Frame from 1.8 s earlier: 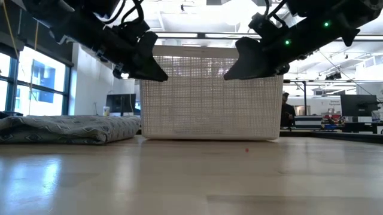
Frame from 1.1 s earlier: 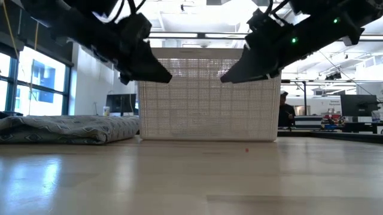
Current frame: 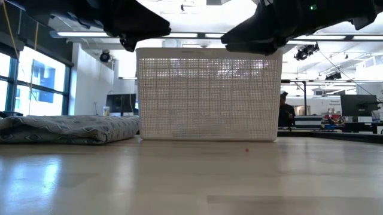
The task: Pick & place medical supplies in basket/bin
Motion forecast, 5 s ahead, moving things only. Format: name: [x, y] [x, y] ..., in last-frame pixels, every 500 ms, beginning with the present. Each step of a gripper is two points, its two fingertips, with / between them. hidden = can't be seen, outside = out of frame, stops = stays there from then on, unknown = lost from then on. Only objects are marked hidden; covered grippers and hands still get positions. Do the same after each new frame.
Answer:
robot's left gripper: [168, 32]/[166, 25] [152, 30]/[149, 23] [142, 39]/[139, 33] [132, 39]/[129, 34] [125, 28]/[120, 22] [125, 42]/[121, 36] [113, 25]/[106, 19] [95, 18]/[88, 12] [86, 22]/[82, 19] [85, 23]/[83, 22] [92, 30]/[90, 28]
robot's right gripper: [221, 39]/[224, 47] [236, 41]/[238, 49] [250, 49]/[249, 55] [278, 56]/[273, 63] [295, 41]/[287, 51] [294, 46]/[287, 55] [298, 44]/[292, 50] [301, 44]/[299, 45] [302, 41]/[302, 41] [293, 43]/[293, 43] [290, 48]/[290, 48]

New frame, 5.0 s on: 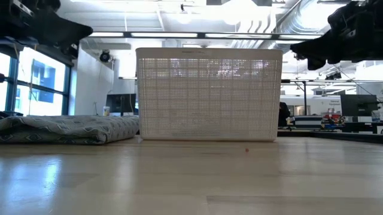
robot's left gripper: [92, 30]/[90, 28] [97, 53]/[96, 52] [97, 53]/[96, 52] [93, 55]/[92, 53] [96, 47]/[95, 45] [99, 59]/[97, 57] stops
robot's right gripper: [290, 48]/[290, 48] [290, 61]/[290, 61] [289, 59]/[289, 59] [294, 57]/[294, 57] [297, 57]/[297, 57] [296, 63]/[296, 63] stops

